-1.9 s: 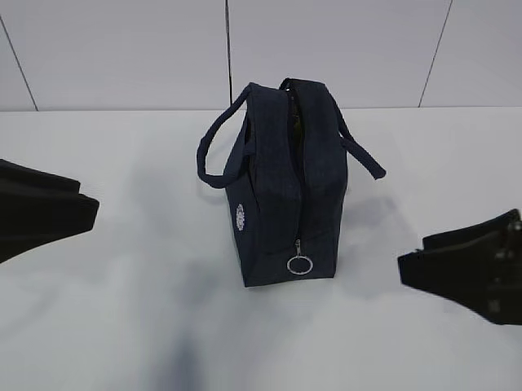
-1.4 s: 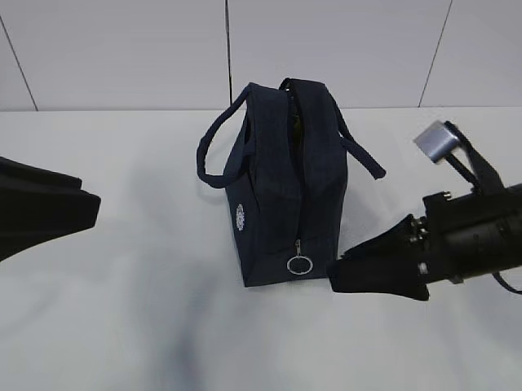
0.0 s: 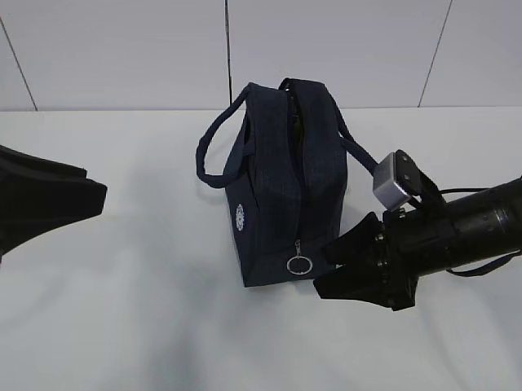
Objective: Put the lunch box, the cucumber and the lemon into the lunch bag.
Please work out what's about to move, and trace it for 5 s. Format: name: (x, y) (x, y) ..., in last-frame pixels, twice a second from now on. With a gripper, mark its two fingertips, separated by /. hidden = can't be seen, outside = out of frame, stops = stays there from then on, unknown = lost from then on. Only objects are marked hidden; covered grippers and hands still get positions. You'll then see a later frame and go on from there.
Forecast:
robot's left gripper: (80, 179)/(95, 192) (87, 184)/(102, 196) (86, 180)/(102, 192) (85, 174)/(101, 186) (84, 168)/(100, 180) (81, 159)/(98, 169) (81, 158)/(98, 169) (81, 158)/(98, 169) (81, 158)/(97, 169) (81, 158)/(97, 169) (90, 166)/(106, 176)
robot's right gripper: (317, 294)/(322, 263) (300, 293)/(307, 269) (296, 287)/(303, 264) (296, 293)/(301, 269) (294, 281)/(302, 261) (297, 291)/(305, 270) (275, 301)/(286, 278) (280, 288)/(284, 281) (282, 285)/(282, 285) (274, 280)/(274, 280) (277, 254)/(277, 254)

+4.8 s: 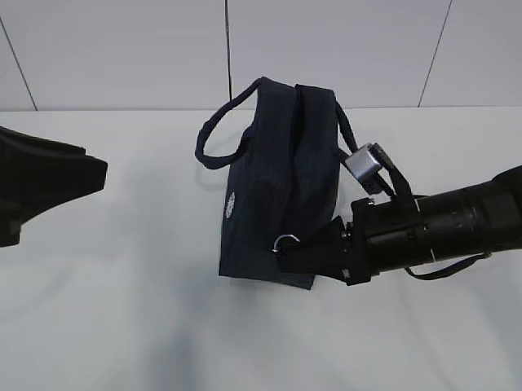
navy lunch bag: (281, 184) (281, 185) (282, 187) (282, 187) (282, 187) (282, 187) (286, 187) (292, 187) (290, 185) (291, 184) (291, 189)
robot's left gripper: (81, 158)/(98, 169) (101, 179)/(117, 189) (120, 213)/(135, 223) (134, 235)/(149, 245) (175, 237)/(197, 251) (224, 210)/(243, 228) (248, 188)/(267, 204) (273, 207)/(290, 224) (276, 213)/(276, 213) (278, 214)/(278, 214) (281, 221)/(281, 221)
robot's right gripper: (276, 267)/(276, 267) (280, 240)/(280, 240) (295, 198)/(296, 198) (300, 148)/(301, 148) (301, 148)/(301, 148) (301, 148)/(301, 148) (303, 148)/(304, 147) (304, 148)/(304, 148) (303, 143)/(303, 143) (311, 106)/(311, 106) (300, 90)/(301, 90)

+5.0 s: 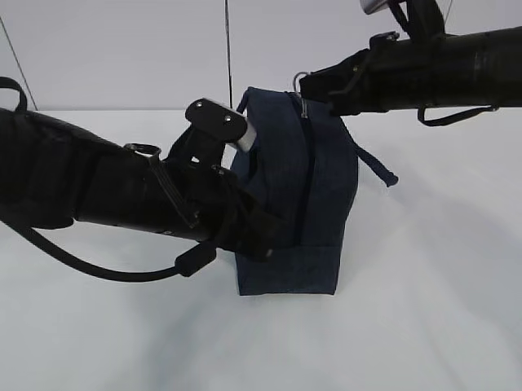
navy lunch bag: (291, 189) (292, 203) (285, 218) (281, 227) (280, 227) (274, 229) (274, 229) (271, 229) (256, 227) (237, 212) (218, 179)
robot's left gripper: (281, 223)/(281, 223) (279, 240)/(279, 240) (258, 273)/(258, 273) (253, 269)/(261, 279) (240, 203)/(266, 226) (208, 119)/(232, 130) (220, 132)/(244, 138) (231, 144)/(255, 148) (243, 160)/(245, 161) (236, 141)/(236, 141) (230, 103)/(230, 103)
robot's right gripper: (300, 89)/(300, 89) (296, 78)/(296, 78) (287, 91)/(287, 91) (282, 93)/(282, 93) (278, 93)/(278, 93) (275, 92)/(276, 92) (274, 92)/(275, 92) (274, 92)/(275, 92) (273, 92)/(273, 92) (280, 90)/(280, 90) (285, 86)/(286, 86)

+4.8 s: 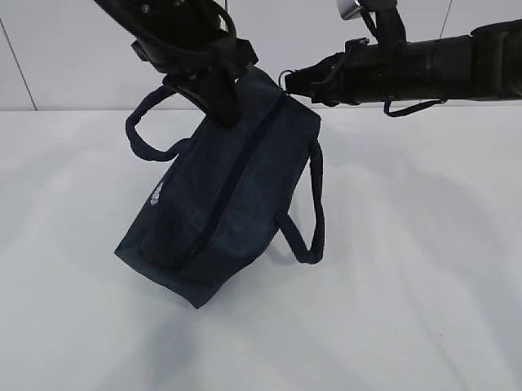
navy lunch bag: (225, 191) (203, 157) (192, 143) (190, 145) (227, 167) (277, 173) (258, 163) (253, 164) stops
robot's left gripper: (233, 117)/(233, 117) (218, 62)/(218, 62) (200, 25)/(200, 25) (193, 24)/(193, 24) (219, 81)/(219, 81) (289, 81)/(289, 81) (228, 93)/(233, 91) (189, 61)/(217, 49) outside outside outside
robot's right gripper: (285, 87)/(285, 87) (286, 80)/(286, 80) (282, 74)/(282, 74) (290, 61)/(297, 60) outside outside outside outside outside stops

